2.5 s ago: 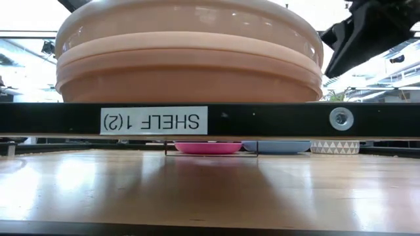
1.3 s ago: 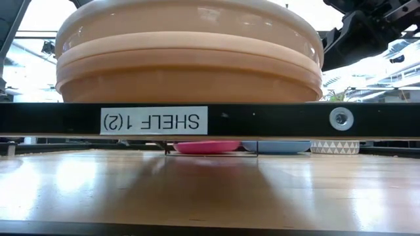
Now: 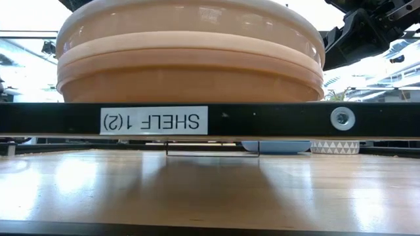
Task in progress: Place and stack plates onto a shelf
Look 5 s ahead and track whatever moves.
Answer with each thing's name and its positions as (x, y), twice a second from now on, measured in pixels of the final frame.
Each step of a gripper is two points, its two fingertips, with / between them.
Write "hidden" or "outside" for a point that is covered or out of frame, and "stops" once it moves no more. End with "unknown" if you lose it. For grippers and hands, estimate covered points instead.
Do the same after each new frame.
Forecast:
robot's left gripper: (176, 73)/(176, 74) (159, 39)/(158, 40) (121, 10)/(119, 10) (151, 73)/(149, 74) (164, 74)/(154, 79) (44, 25)/outside outside outside outside stops
robot's right gripper: (313, 69)/(311, 71) (313, 70)/(310, 72) (321, 70)/(319, 72) (320, 69)/(318, 71) (320, 68)/(318, 70) (330, 62)/(327, 64) (333, 58)/(330, 60) (317, 56)/(315, 57) (307, 57)/(306, 58) stops

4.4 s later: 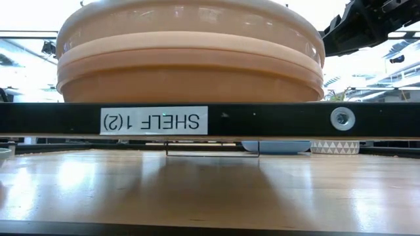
green plate: (0, 157) (0, 157) (0, 121) (3, 99) (5, 95) (13, 78) (28, 47) (43, 16) (112, 5) (165, 10) (180, 28)
beige plate: (190, 41) (190, 41) (190, 41) (190, 41) (190, 41) (190, 41) (190, 41) (190, 41) (190, 41) (190, 41) (190, 50)

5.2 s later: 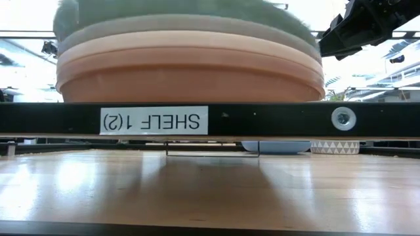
green plate: (186, 38) (188, 43) (190, 47) stops
robot's left gripper: outside outside outside outside outside (77, 14)/(74, 11) (88, 31)/(86, 29) (76, 16)/(73, 13) outside outside (46, 1)/outside
robot's right gripper: (311, 54)/(309, 55) (311, 53)/(309, 55) (311, 53)/(309, 55) (311, 52)/(309, 54) (311, 52)/(309, 54) (311, 52)/(309, 54) (287, 81)/(287, 82) (276, 103)/(277, 103) (274, 120)/(275, 120) (265, 123)/(267, 122) (281, 146)/(282, 142)

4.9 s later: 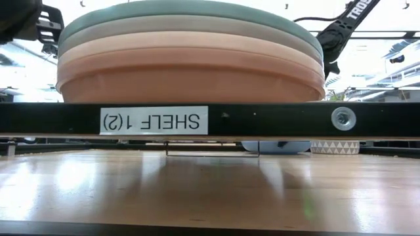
blue plate: (276, 146) (276, 146) (298, 135) (320, 125) (318, 107) (316, 90) (315, 79) hidden hidden hidden hidden
robot's left gripper: outside (48, 3)/(41, 0) outside outside outside outside (83, 12)/(79, 9) (87, 18)/(83, 15) (86, 24)/(83, 22) stops
robot's right gripper: (278, 144)/(279, 141) (287, 148)/(287, 146) (291, 139)/(291, 139) (323, 117)/(323, 117) (338, 120)/(338, 120) (333, 96)/(333, 96) (290, 39)/(290, 39) (226, 31)/(226, 31) (204, 87)/(204, 87) (204, 89)/(203, 89) (209, 51)/(205, 54)

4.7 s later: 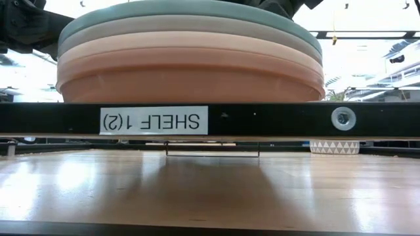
robot's left gripper: (86, 24)/(83, 22) (86, 25)/(83, 22) (87, 24)/(84, 21) (100, 21)/(98, 19) (91, 5)/(91, 4) (102, 15)/(102, 15) (98, 9)/(98, 9) (93, 12)/(92, 11) (92, 19)/(92, 19) stops
robot's right gripper: (207, 90)/(204, 91) (204, 48)/(202, 51) (181, 67)/(182, 69) (173, 75)/(174, 77) (228, 65)/(229, 68) (278, 67)/(278, 71) (300, 57)/(300, 61) (311, 60)/(310, 64) (315, 68)/(314, 73) stops

